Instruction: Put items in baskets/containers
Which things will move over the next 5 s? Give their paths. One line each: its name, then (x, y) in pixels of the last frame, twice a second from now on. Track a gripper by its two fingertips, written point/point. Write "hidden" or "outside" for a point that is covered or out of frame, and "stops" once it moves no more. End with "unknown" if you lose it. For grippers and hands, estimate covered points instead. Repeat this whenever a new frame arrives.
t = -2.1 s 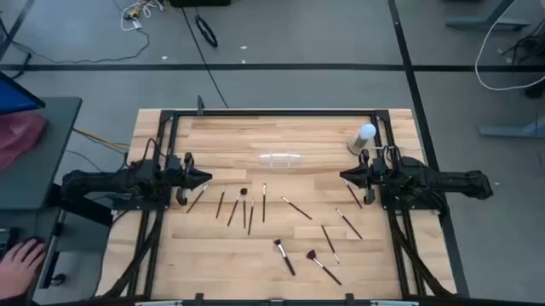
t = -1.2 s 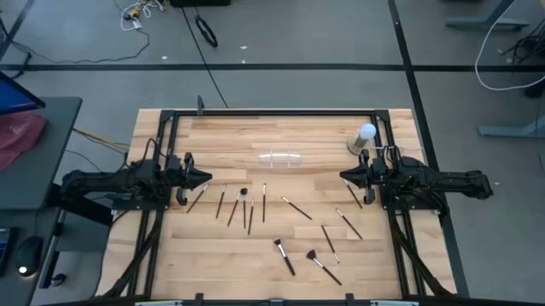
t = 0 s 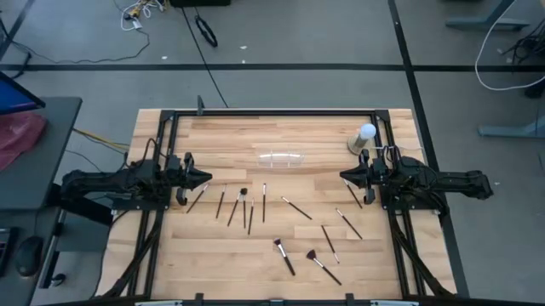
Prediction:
thin black makeup brush: (297, 208) (297, 208) (297, 208) (297, 208) (297, 208) (297, 208) (297, 208) (292, 207) (281, 210) (280, 217) (282, 219)
robot's left gripper: (212, 175)/(212, 177) (212, 175)/(212, 177) (212, 172)/(212, 174) (212, 172)/(212, 173) (211, 168)/(211, 169) (210, 171)/(210, 172) (214, 179)/(214, 180) (222, 184)/(222, 186) (242, 193)/(241, 202) (272, 212)/(268, 226) (275, 215)/(272, 223)
robot's right gripper: (340, 175)/(340, 173) (340, 175)/(340, 173) (349, 165)/(349, 164) (324, 182)/(324, 180) (304, 207)/(305, 199) (292, 209)/(295, 202) (297, 207)/(299, 205) (292, 205)/(292, 205) (275, 210)/(275, 210) (276, 218)/(276, 218) (276, 219)/(276, 219)

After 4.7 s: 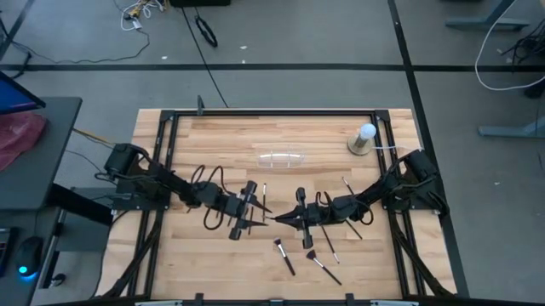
thin black makeup brush: (282, 219) (282, 219) (275, 191) (267, 156) (276, 146) (276, 149) (278, 152) stops
robot's left gripper: (273, 213)/(269, 225) (275, 217)/(273, 221) (275, 212)/(275, 213) (267, 152)/(267, 153) (277, 143)/(277, 144) (277, 145)/(278, 146) (278, 149)/(279, 150) (275, 142)/(278, 148) (270, 156)/(272, 165) (266, 184)/(267, 193) (265, 186)/(267, 195)
robot's right gripper: (276, 220)/(276, 219) (276, 219)/(276, 219) (277, 215)/(277, 209) (291, 204)/(293, 198) (289, 204)/(291, 199) (289, 204)/(290, 199) (289, 204)/(290, 199) (289, 204)/(290, 199) (290, 203)/(292, 198) (317, 219)/(322, 208) (340, 224)/(346, 216)

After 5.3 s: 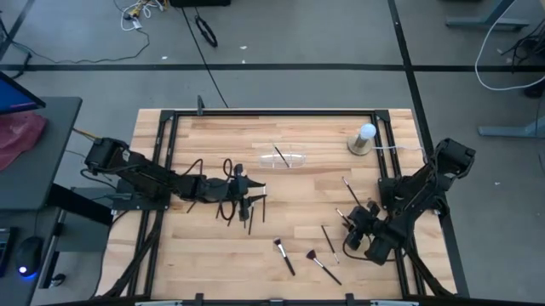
thin black makeup brush: (349, 224) (343, 222) (337, 220) (328, 219) (307, 224) (304, 225) (300, 227) (299, 226) (286, 197) (267, 155) (266, 149)
robot's left gripper: (265, 185)/(267, 195) (266, 185)/(267, 195) (266, 187)/(267, 196) (271, 202)/(269, 212) (287, 217)/(284, 228) (294, 218)/(289, 232) (293, 225)/(291, 231) (292, 229)/(292, 230) (287, 198)/(287, 199) (264, 142)/(264, 143) (266, 144)/(266, 145)
robot's right gripper: (342, 224)/(347, 217) (342, 218)/(344, 215) (343, 216)/(343, 216) (319, 217)/(319, 216) (303, 225)/(302, 225) (296, 229)/(296, 229) (296, 228)/(295, 227) (295, 229)/(295, 227) (303, 219)/(305, 211) (302, 214)/(304, 208) (302, 212)/(303, 207)

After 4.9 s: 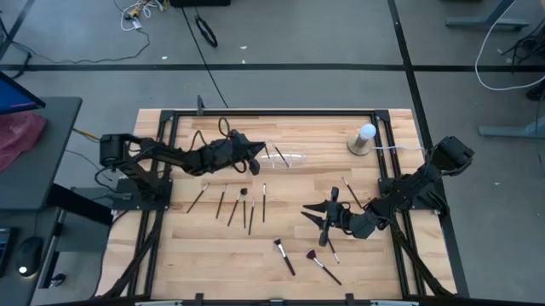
robot's left gripper: (265, 144)/(266, 144) (267, 148)/(267, 149) (265, 147)/(266, 149) (261, 139)/(265, 145) (269, 165)/(270, 172) (269, 192)/(269, 200) stops
robot's right gripper: (302, 212)/(303, 207) (302, 212)/(303, 207) (302, 212)/(303, 207) (302, 212)/(303, 207) (303, 212)/(304, 207) (310, 241)/(312, 231) (317, 278)/(317, 271) (317, 280)/(317, 276) (324, 273)/(325, 263) (319, 271)/(322, 260) (318, 259)/(319, 256)

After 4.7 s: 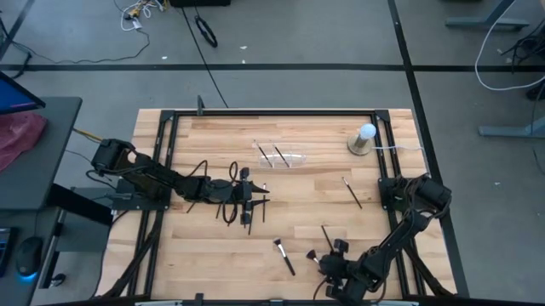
large fluffy makeup brush: (324, 267) (324, 266) (311, 254) (292, 245) (290, 233) (292, 232) (292, 234) (291, 227) (290, 216) (290, 208) (291, 204)
thin black makeup brush: (330, 244) (330, 244) (328, 237) (324, 232) (331, 232) (339, 221) (341, 214) (342, 210) (343, 205) stops
robot's left gripper: (270, 192)/(270, 200) (270, 192)/(270, 200) (271, 198)/(271, 205) (271, 217)/(269, 225) (271, 217)/(268, 228) (292, 221)/(286, 238) (294, 230)/(288, 242) (292, 235)/(292, 236) (294, 211)/(294, 212) (296, 204)/(296, 205) (295, 201)/(295, 206)
robot's right gripper: (319, 265)/(321, 257) (318, 258)/(319, 258) (309, 250)/(310, 249) (284, 242)/(284, 242) (288, 229)/(288, 229) (291, 233)/(291, 232) (291, 234)/(291, 233) (290, 230)/(290, 226) (293, 224)/(296, 210) (284, 212)/(286, 204) (285, 207)/(286, 205)

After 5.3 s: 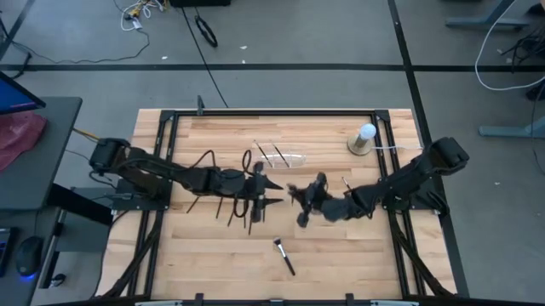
large fluffy makeup brush: (293, 195) (295, 146) (297, 143) (298, 148) stops
thin black makeup brush: (352, 193) (352, 193) (352, 193) (352, 193) (352, 193) (352, 193) (352, 193) (352, 193) (352, 193) (351, 192) (341, 193)
robot's left gripper: (283, 189)/(283, 199) (267, 193)/(268, 201) (262, 189)/(263, 197) stops
robot's right gripper: (289, 190)/(289, 189) (291, 141)/(291, 140) (292, 141)/(293, 141) (293, 146)/(294, 145) (292, 147)/(296, 143) (294, 157)/(299, 151) (328, 204)/(330, 200) (340, 192)/(350, 184) (344, 186)/(351, 180) (347, 185)/(347, 185) (325, 188)/(325, 188)

